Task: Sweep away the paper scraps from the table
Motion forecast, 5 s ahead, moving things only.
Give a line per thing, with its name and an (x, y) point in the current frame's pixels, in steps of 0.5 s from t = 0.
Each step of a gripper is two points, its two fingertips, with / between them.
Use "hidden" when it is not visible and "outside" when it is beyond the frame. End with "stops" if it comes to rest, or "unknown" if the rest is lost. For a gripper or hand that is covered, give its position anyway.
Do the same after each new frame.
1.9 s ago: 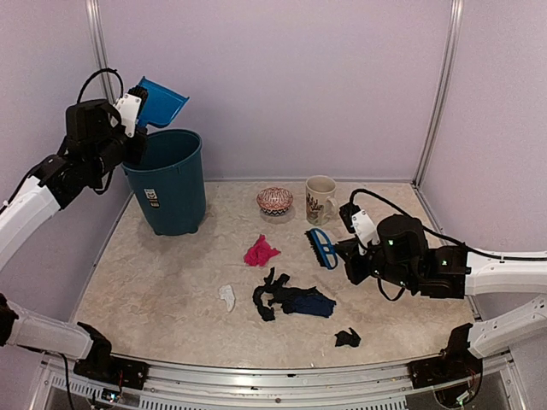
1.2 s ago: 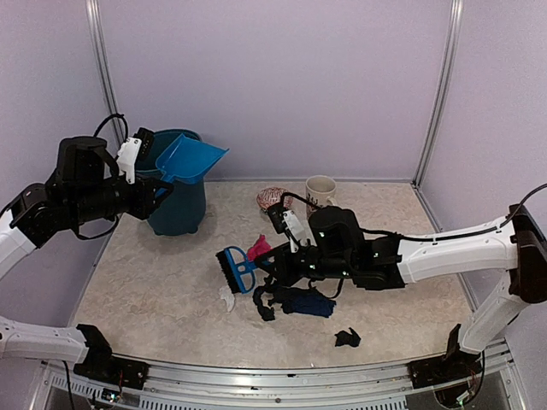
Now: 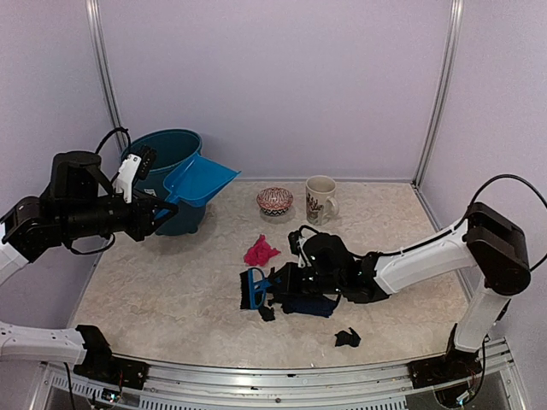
blue dustpan: (196, 183) (215, 191) (215, 191) (218, 205) (223, 228) (247, 272) (265, 349) (277, 353) (291, 345) (293, 341) (278, 339)
blue hand brush: (256, 288) (294, 273) (273, 237) (272, 238) (282, 259) (311, 245) (363, 248) (369, 280) (365, 313) (343, 309) (336, 286)
pink scrap: (261, 252) (261, 252) (261, 252) (271, 257) (287, 265) (294, 273) (294, 271) stops
white scrap: hidden hidden (282, 288) (282, 288) (282, 288) (287, 296) (287, 296) (287, 296) (287, 296) (284, 298) (279, 300)
navy scrap: (310, 305) (328, 312) (328, 312) (328, 312) (328, 312) (334, 316) (334, 316) (334, 316) (334, 316) (315, 317) (294, 320)
large black scrap: (294, 295) (317, 293) (317, 292) (317, 292) (317, 292) (323, 296) (323, 296) (323, 296) (323, 296) (306, 292) (293, 286)
long black scrap: (266, 305) (291, 304) (291, 303) (291, 303) (292, 303) (295, 308) (295, 308) (294, 307) (293, 304) (284, 304) (268, 307)
V-shaped black scrap: (277, 280) (301, 280) (301, 277) (302, 276) (302, 277) (308, 281) (308, 281) (308, 281) (308, 281) (303, 283) (301, 289)
small black scrap: (347, 338) (347, 338) (347, 338) (347, 338) (347, 338) (350, 342) (350, 342) (350, 342) (350, 342) (334, 343) (312, 345)
robot's left gripper: (171, 207)/(176, 209) (191, 213)/(195, 216) (195, 216)/(199, 218) (185, 224)/(189, 226) (194, 247)/(198, 250) (216, 288)/(220, 291) (233, 357)/(236, 362) (245, 375)/(248, 380) (263, 357)/(267, 361) (272, 355)/(276, 359) (259, 352)/(263, 355)
robot's right gripper: (271, 280)/(272, 280) (312, 267)/(313, 267) (296, 214)/(297, 215) (270, 233)/(271, 233) (298, 254)/(299, 255) (331, 241)/(332, 242) (380, 242)/(381, 242) (388, 279)/(389, 279) (374, 303)/(375, 302) (327, 302)/(328, 301) (325, 278)/(327, 278)

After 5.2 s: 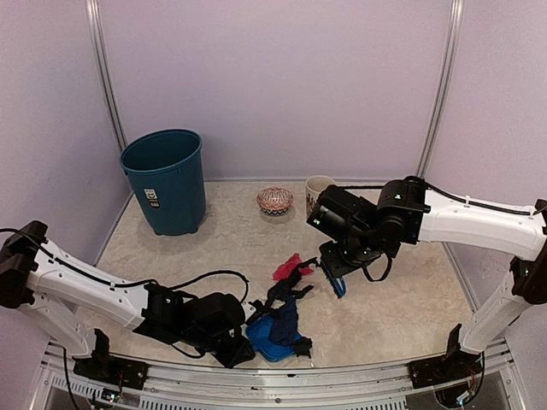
blue dustpan: (272, 338) (258, 332) (255, 321) (261, 314) (264, 311) (259, 306) (255, 298) (254, 289) (251, 283) (247, 269) (245, 249)
blue hand brush: (333, 277) (323, 253) (306, 265) (293, 280) (283, 289) (276, 284) (273, 276) (276, 260) (282, 246) (294, 240) (307, 235)
pink scrap: (291, 267) (292, 267) (288, 274) (279, 289) (272, 300) (262, 291) (255, 280) (256, 268) (260, 260) (261, 247) (259, 225)
white scrap: (277, 301) (275, 297) (273, 295) (271, 296) hidden hidden hidden hidden (241, 267) (238, 251) (235, 230)
navy scrap: (285, 322) (274, 320) (266, 315) (265, 313) (267, 313) (265, 309) (261, 301) (256, 293) (253, 286) (250, 271) (247, 251)
large black scrap: (287, 283) (289, 277) (283, 279) (272, 288) (265, 296) (258, 296) (254, 290) (254, 281) (255, 275) (254, 261) (253, 240)
long black scrap: (262, 308) (259, 302) (252, 291) (249, 286) (248, 284) (241, 283) (235, 279) (231, 275) (227, 275) (224, 278) (225, 282)
small black scrap: (303, 346) (291, 339) (282, 328) (278, 327) (275, 329) (272, 323) (267, 316) (263, 310) (261, 310) stops
robot's left gripper: (247, 352)/(252, 355) (233, 349)/(238, 352) (229, 337)/(234, 340) (240, 331)/(244, 333) (243, 328)/(247, 331) (242, 325)/(247, 328) (235, 315)/(240, 317) (232, 308)/(236, 310) (229, 305)/(234, 307) (225, 295)/(230, 297) (223, 285)/(229, 287)
robot's right gripper: (335, 261)/(337, 260) (321, 233)/(322, 232) (303, 253)/(304, 252) (290, 273)/(291, 272) (282, 281)/(283, 280) (274, 269)/(275, 268) (275, 267)/(276, 266) (279, 248)/(281, 247) (290, 233)/(291, 232) (299, 232)/(301, 231) (321, 227)/(322, 226)

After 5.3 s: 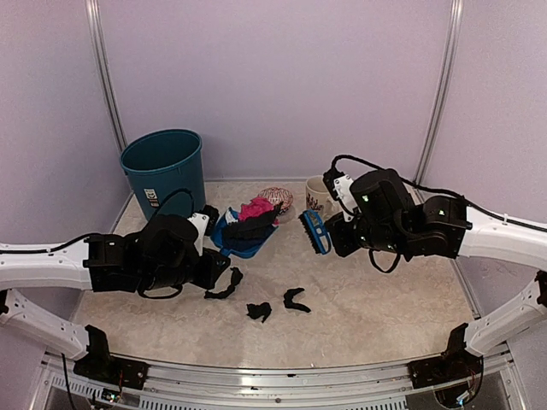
blue dustpan: (244, 235) (208, 185) (172, 135) (150, 137) (137, 127) (135, 118) (135, 110) (153, 104) (168, 119) (173, 144) (178, 165)
blue hand brush: (317, 231) (318, 236) (318, 240) (322, 241) (322, 243) (322, 243) (322, 246) (309, 252) (269, 263) (220, 278) (225, 284)
pink scrap: (257, 210) (220, 160) (183, 110) (161, 121) hidden hidden hidden hidden hidden hidden hidden
navy scrap: (245, 237) (210, 184) (175, 132) (154, 138) hidden hidden hidden hidden hidden hidden hidden
large black scrap: (252, 225) (216, 173) (179, 121) (160, 132) hidden hidden hidden hidden hidden hidden hidden
long black scrap: (227, 285) (227, 285) (227, 285) (227, 285) (227, 285) (227, 285) (227, 285) (227, 285) (227, 285) (227, 286) (238, 288)
robot's left gripper: (222, 260)/(227, 262) (197, 204)/(203, 205) (154, 154)/(160, 154) (131, 156)/(136, 157) (124, 149)/(129, 153) (124, 138)/(128, 142) (121, 130)/(124, 135) (130, 124)/(135, 128) (143, 132)/(149, 134) (158, 173)/(163, 175) (151, 195)/(155, 196)
robot's right gripper: (327, 224)/(329, 224) (327, 230)/(328, 230) (329, 233)/(330, 232) (334, 234)/(335, 234) (334, 237)/(336, 236) (333, 236)/(335, 236) (336, 239)/(337, 238) (330, 242)/(331, 241) (285, 262)/(286, 262) (230, 264)/(232, 264) (231, 276)/(232, 277)

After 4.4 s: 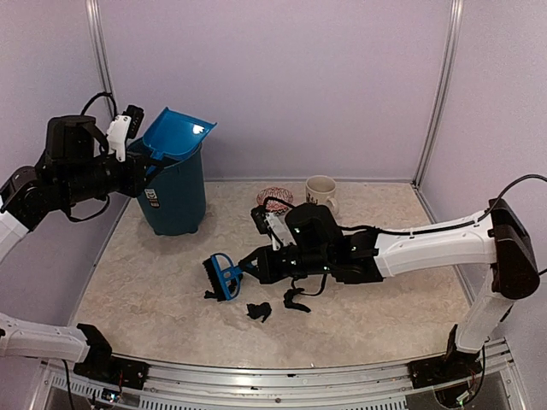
blue dustpan: (174, 138) (175, 161) (186, 177) (204, 192) (222, 205) (224, 219) (235, 252) (254, 285) (264, 308) (268, 313) (280, 313)
blue hand brush: (224, 276) (217, 282) (249, 290) (279, 283) (286, 279) (275, 303) (291, 296) (309, 280) (334, 239) (349, 251) (335, 276)
long black scrap: (227, 285) (232, 287) (256, 291) (273, 293) (277, 292) (280, 289) (287, 283) (293, 277) stops
V-shaped black scrap: (295, 301) (295, 301) (295, 301) (297, 301) (299, 302) (299, 302) (309, 298) (318, 287) stops
small black scrap: (259, 311) (260, 311) (268, 314) (279, 317) (285, 319) (286, 319) (300, 310) (314, 299) stops
robot's left gripper: (156, 164)/(161, 165) (151, 192)/(156, 193) (158, 207)/(161, 209) (183, 220)/(187, 223) (198, 235)/(201, 238) (196, 246)/(199, 249) (209, 275)/(212, 278) (229, 306)/(233, 308) (238, 324)/(242, 327) (245, 326)/(249, 329) (256, 327)/(260, 330)
robot's right gripper: (241, 266)/(242, 266) (228, 276)/(229, 276) (260, 283)/(261, 284) (308, 281)/(309, 282) (304, 268)/(305, 268) (280, 297)/(281, 296) (303, 279)/(304, 278) (322, 264)/(322, 263) (347, 228)/(349, 228) (356, 240)/(357, 240) (338, 266)/(339, 265)

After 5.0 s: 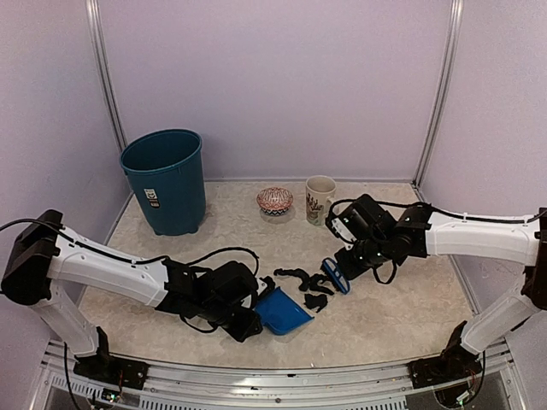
blue dustpan: (279, 313) (285, 313) (281, 313) (272, 312) (269, 311) (270, 310) (273, 308) (273, 304) (271, 290) (267, 275) (248, 226)
blue hand brush: (336, 276) (316, 282) (316, 262) (308, 255) (293, 264) (284, 276) (282, 291) (284, 279) (292, 256) (312, 228) (321, 237)
long black scrap: (294, 276) (286, 278) (286, 279) (286, 279) (285, 279) (280, 285) (273, 295) (273, 291) (278, 277) (276, 262) (260, 210)
V-shaped black scrap: (320, 283) (302, 293) (293, 300) (285, 300) (281, 298) (279, 298) (271, 305) (272, 306) (271, 294) (267, 280) (252, 230)
small black scrap: (315, 302) (310, 301) (303, 308) (295, 309) (292, 305) (290, 305) (283, 313) (284, 312) (282, 299) (277, 285) (261, 234)
robot's left gripper: (255, 327)/(259, 330) (262, 327)/(266, 330) (256, 329)/(260, 332) (248, 329)/(252, 331) (246, 328)/(251, 330) (248, 328)/(252, 330) (250, 327)/(255, 329) (252, 322)/(257, 324) (250, 308)/(255, 310) (246, 297)/(251, 300) (236, 258)/(241, 260)
robot's right gripper: (340, 265)/(341, 264) (314, 277)/(315, 276) (318, 253)/(320, 252) (305, 249)/(306, 248) (291, 258)/(292, 257) (285, 271)/(285, 270) (284, 285)/(285, 283) (287, 270)/(288, 269) (296, 251)/(297, 250) (322, 219)/(323, 218) (332, 231)/(334, 230)

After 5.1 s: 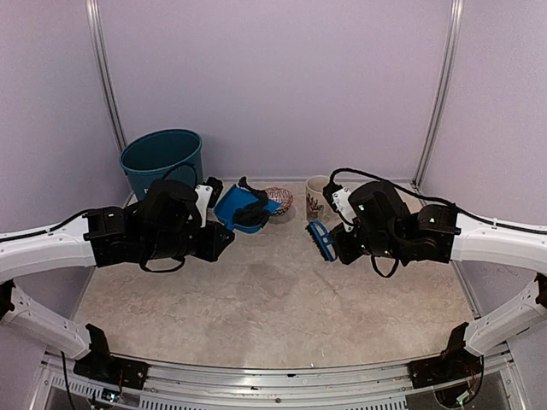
blue dustpan: (243, 211) (201, 153) (159, 141) (158, 139) (158, 137) hidden hidden hidden hidden (238, 219) (273, 256)
blue hand brush: (323, 240) (318, 245) (310, 247) (311, 250) (312, 253) (313, 254) (315, 253) (322, 247) (334, 236) (346, 227) (356, 228)
long black scrap: (255, 194) (216, 142) (170, 133) hidden hidden hidden hidden hidden hidden hidden hidden
V-shaped black scrap: (247, 214) (205, 154) (162, 139) hidden hidden hidden hidden hidden hidden hidden hidden
small black scrap: (256, 219) (216, 157) (168, 143) hidden hidden hidden hidden hidden hidden hidden hidden
robot's left gripper: (226, 236)/(232, 237) (185, 177)/(191, 177) (143, 160)/(149, 160) (127, 158)/(132, 160) (143, 160)/(148, 164) (137, 145)/(140, 150) (135, 136)/(137, 141) (152, 124)/(157, 127) (163, 164)/(168, 165) (212, 245)/(216, 248) (253, 280)/(257, 283)
robot's right gripper: (332, 234)/(333, 233) (328, 238)/(329, 238) (321, 240)/(323, 239) (316, 245)/(317, 244) (325, 247)/(326, 246) (325, 249)/(326, 248) (328, 245)/(329, 244) (334, 246)/(335, 246) (342, 239)/(343, 238) (361, 223)/(363, 222) (370, 226)/(372, 225)

